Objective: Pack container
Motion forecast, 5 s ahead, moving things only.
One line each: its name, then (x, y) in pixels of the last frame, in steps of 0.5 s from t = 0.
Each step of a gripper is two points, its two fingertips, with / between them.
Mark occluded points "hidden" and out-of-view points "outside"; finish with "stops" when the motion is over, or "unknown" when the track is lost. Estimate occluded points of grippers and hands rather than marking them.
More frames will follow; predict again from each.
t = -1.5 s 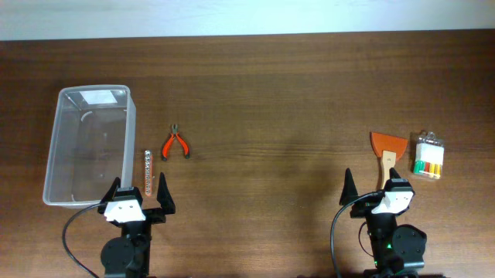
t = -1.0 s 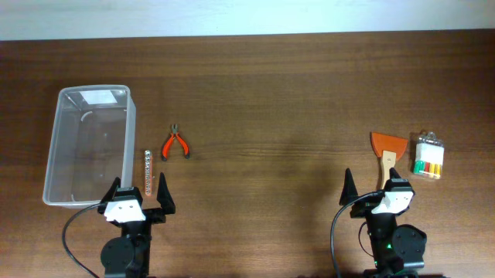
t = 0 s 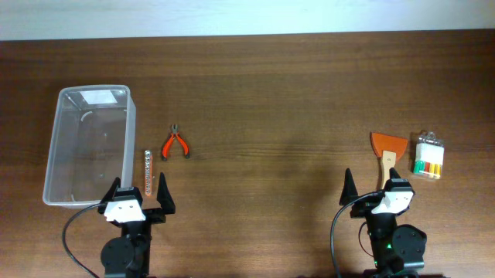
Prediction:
clear plastic container: (90, 145) (90, 145) (90, 145) (90, 145) (90, 145) (90, 145) (90, 145) (90, 145) (93, 144) (106, 137) (118, 121)
robot's left gripper: (120, 179)/(161, 174) (120, 179)/(161, 174) (119, 181)/(159, 174) (107, 170)/(150, 159) (93, 169)/(138, 154) (70, 198)/(89, 157) (88, 218)/(101, 181) (92, 220)/(102, 194) (91, 210)/(95, 200) (93, 204)/(94, 201) (88, 177)/(89, 177)
robot's right gripper: (349, 170)/(389, 169) (349, 170)/(389, 169) (346, 169)/(385, 169) (344, 143)/(386, 141) (346, 138)/(389, 138) (347, 138)/(390, 138) (347, 139)/(390, 139) (347, 139)/(390, 139) (347, 139)/(390, 139) (347, 139)/(390, 139) (357, 132)/(402, 134)

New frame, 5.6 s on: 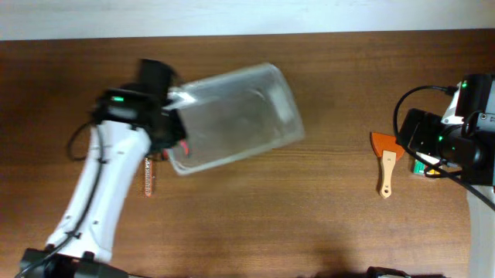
clear plastic container: (231, 118) (263, 142) (267, 153) (268, 155) (268, 154) (268, 156) (268, 157) (267, 157) (265, 155) (262, 154) (259, 152)
robot's left gripper: (171, 140)/(172, 140) (198, 152)/(200, 152) (206, 167)/(207, 167) (204, 168)/(208, 168) (195, 168)/(211, 167) (194, 168)/(210, 168) (193, 150)/(211, 150) (182, 140)/(206, 143) (172, 129)/(198, 132) (174, 120)/(200, 123) (124, 115)/(160, 109)
robot's right gripper: (406, 128)/(455, 145) (406, 128)/(455, 145) (406, 128)/(455, 145) (406, 128)/(455, 145) (406, 128)/(455, 145) (406, 128)/(455, 145) (406, 128)/(455, 145) (406, 128)/(455, 145) (406, 128)/(455, 145) (406, 127)/(455, 144) (423, 170)/(474, 197)

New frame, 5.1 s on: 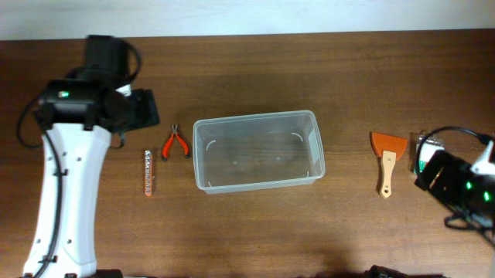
orange scraper with wooden handle: (387, 163) (387, 163) (387, 163) (387, 163) (387, 163) (387, 163) (387, 163) (387, 163) (388, 162) (388, 164) (373, 117)
robot's left gripper: (114, 121)/(150, 113) (116, 135)/(150, 129) (116, 135)/(151, 129) (116, 135)/(151, 129) (116, 135)/(151, 129) (116, 135)/(151, 129) (116, 135)/(151, 129) (116, 136)/(151, 130) (116, 137)/(151, 131) (116, 137)/(151, 131) (116, 133)/(151, 127)
robot's right gripper: (426, 174)/(475, 204) (409, 156)/(449, 183) (383, 160)/(417, 180) (368, 169)/(400, 186) (367, 168)/(399, 184) (370, 172)/(394, 184) (376, 177)/(387, 182) (379, 178)/(384, 180) (379, 178)/(383, 180) (379, 178)/(383, 180) (382, 130)/(387, 131)

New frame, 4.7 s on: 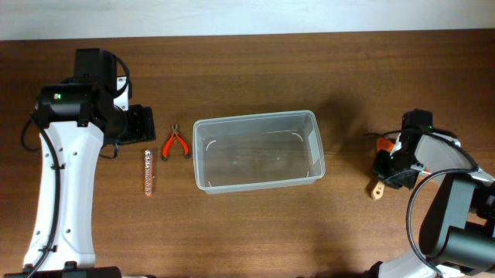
orange scraper with wooden handle: (387, 164) (363, 85) (286, 127) (257, 154) (259, 165) stops
robot's left gripper: (116, 137)/(151, 131) (116, 128)/(151, 122) (116, 126)/(150, 120) (116, 126)/(151, 120) (116, 126)/(151, 120) (114, 126)/(150, 120) (114, 126)/(150, 120) (114, 126)/(150, 120) (114, 121)/(150, 115) stops
robot's right gripper: (379, 181)/(383, 183) (354, 109)/(359, 108) (279, 146)/(279, 141) (273, 167)/(274, 163) (272, 178)/(277, 159) (360, 85)/(405, 76) (443, 115)/(486, 130) (426, 135)/(463, 148) (411, 151)/(445, 163) (410, 154)/(443, 166) (416, 156)/(438, 164)

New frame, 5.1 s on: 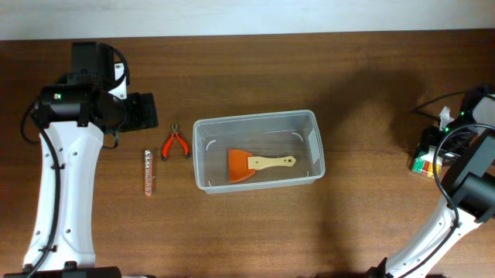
clear pack of coloured pieces: (430, 156) (430, 156) (430, 156) (424, 128) (328, 120) (282, 135) (269, 164) (270, 168) (269, 173) stops
robot's left gripper: (111, 121)/(152, 114) (111, 121)/(152, 114) (111, 121)/(152, 114) (111, 122)/(152, 115) (111, 121)/(152, 114) (111, 121)/(152, 114) (111, 121)/(152, 115) (111, 124)/(152, 117) (111, 126)/(155, 121) (119, 130)/(160, 133) (129, 157)/(166, 157)
robot's right gripper: (416, 156)/(437, 164) (417, 156)/(436, 164) (416, 156)/(436, 164) (414, 118)/(433, 125) (313, 109)/(327, 90) (266, 155)/(271, 135) (271, 173)/(275, 154) (270, 180)/(277, 147) (270, 123)/(293, 91) (369, 62)/(422, 52) (377, 77)/(426, 73)

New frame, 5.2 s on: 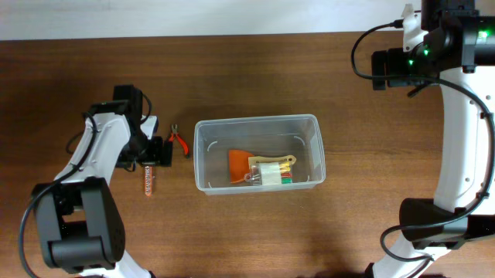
orange strip of metal bits: (148, 172) (148, 172) (148, 172) (148, 172) (148, 172) (143, 140) (138, 99) (220, 125) (244, 147) (240, 151) (233, 146)
robot's left gripper: (133, 166)/(169, 165) (132, 177)/(166, 174) (132, 176)/(165, 174) (140, 176)/(162, 174) (147, 177)/(154, 176) (147, 179)/(152, 178) (138, 99)/(143, 100) (231, 122)/(233, 127) (246, 152)/(248, 156) (240, 146)/(245, 157) (227, 122)/(243, 149)
robot's right gripper: (375, 78)/(423, 74) (375, 77)/(423, 74) (375, 79)/(423, 76) (375, 80)/(423, 76) (375, 80)/(423, 76) (375, 80)/(423, 77) (384, 74)/(433, 74) (491, 91)/outside stops

